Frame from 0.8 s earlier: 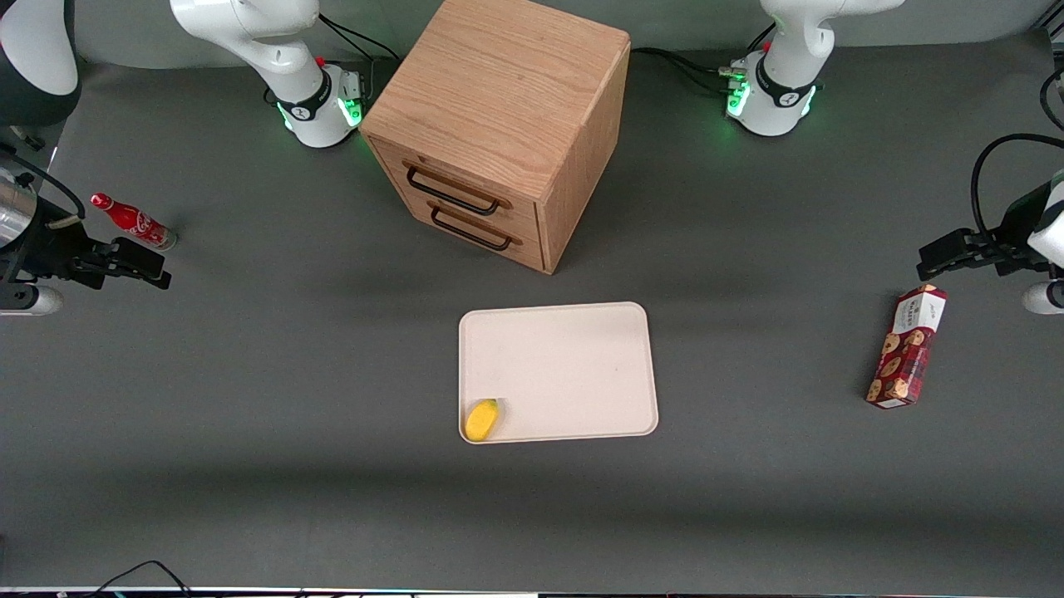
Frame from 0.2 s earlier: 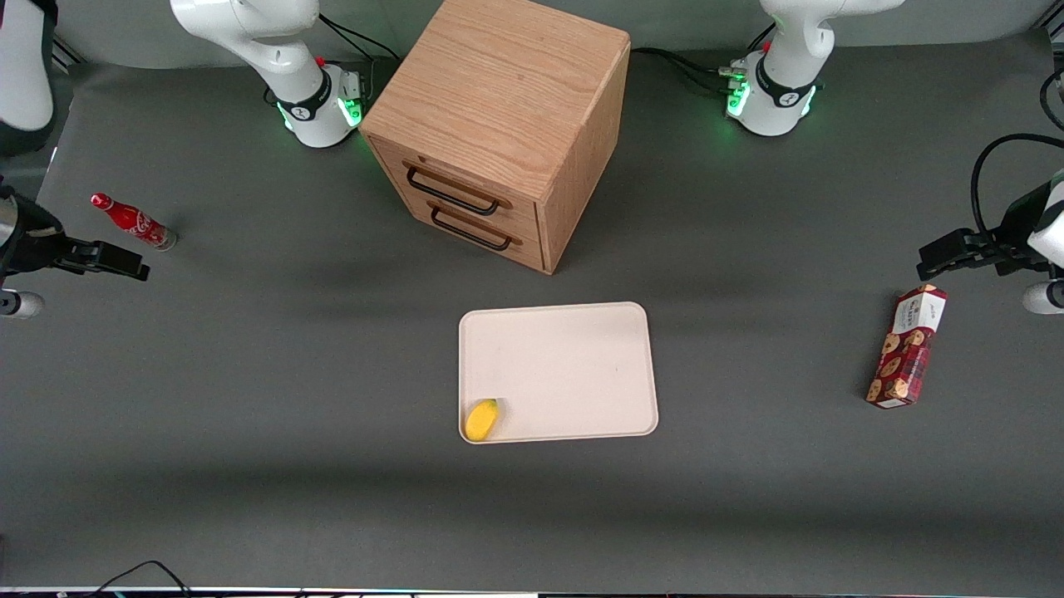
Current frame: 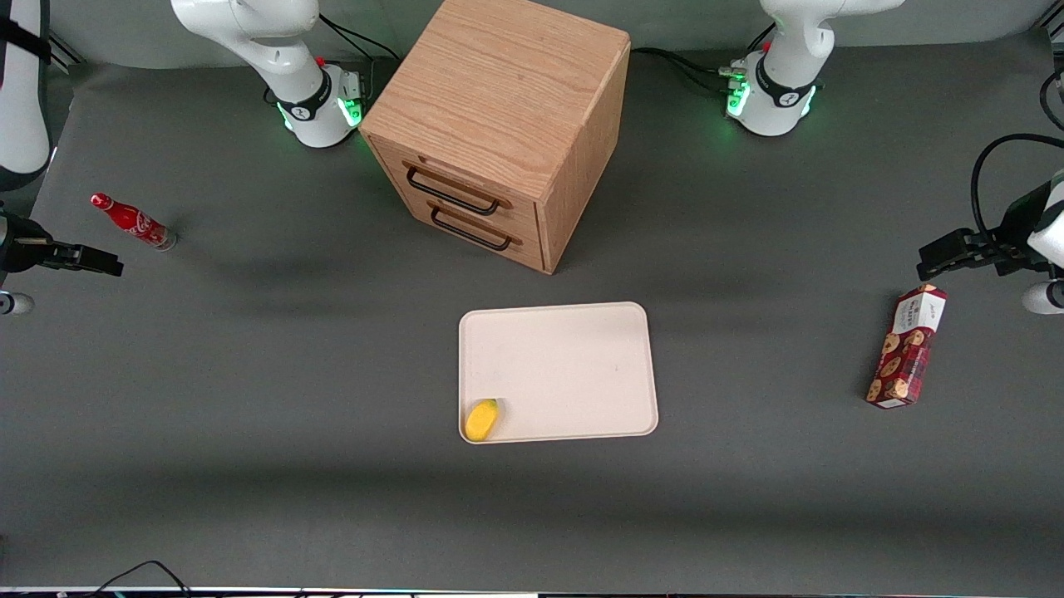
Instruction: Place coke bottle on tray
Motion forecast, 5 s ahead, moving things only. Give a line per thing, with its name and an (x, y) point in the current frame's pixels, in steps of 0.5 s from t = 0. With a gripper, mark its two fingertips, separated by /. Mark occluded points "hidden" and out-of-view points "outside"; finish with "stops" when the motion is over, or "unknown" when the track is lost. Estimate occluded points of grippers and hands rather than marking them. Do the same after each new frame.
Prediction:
red coke bottle: (138, 223) (138, 223) (138, 223) (138, 223) (132, 223) (111, 223) (87, 223) (63, 223) (211, 255) (381, 291) (464, 327)
gripper: (64, 263)/(120, 270) (37, 224)/(84, 226) (71, 214)/(116, 215) (84, 207)/(127, 208) (98, 208)/(122, 209) (102, 209)/(118, 209) (63, 211)/(82, 210) (2, 200)/(28, 202) (159, 220)/(184, 225) (353, 264)/(375, 270) (459, 303)/(479, 309)

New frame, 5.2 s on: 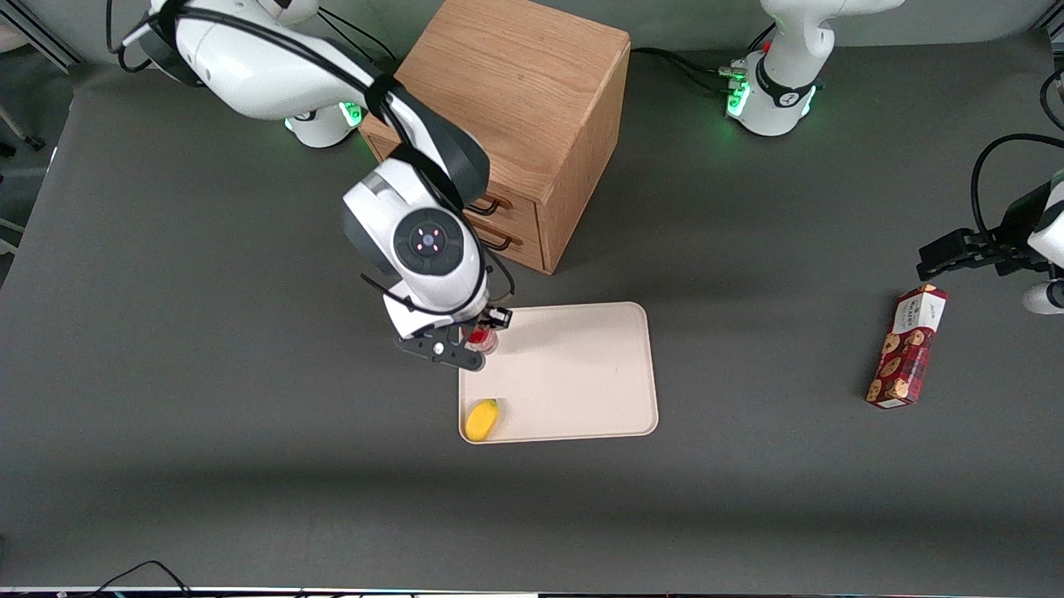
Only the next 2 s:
gripper: (465, 317)/(484, 323) (465, 335)/(483, 340) (455, 335)/(492, 345) (327, 331)/(385, 338) (128, 281)/(191, 282)

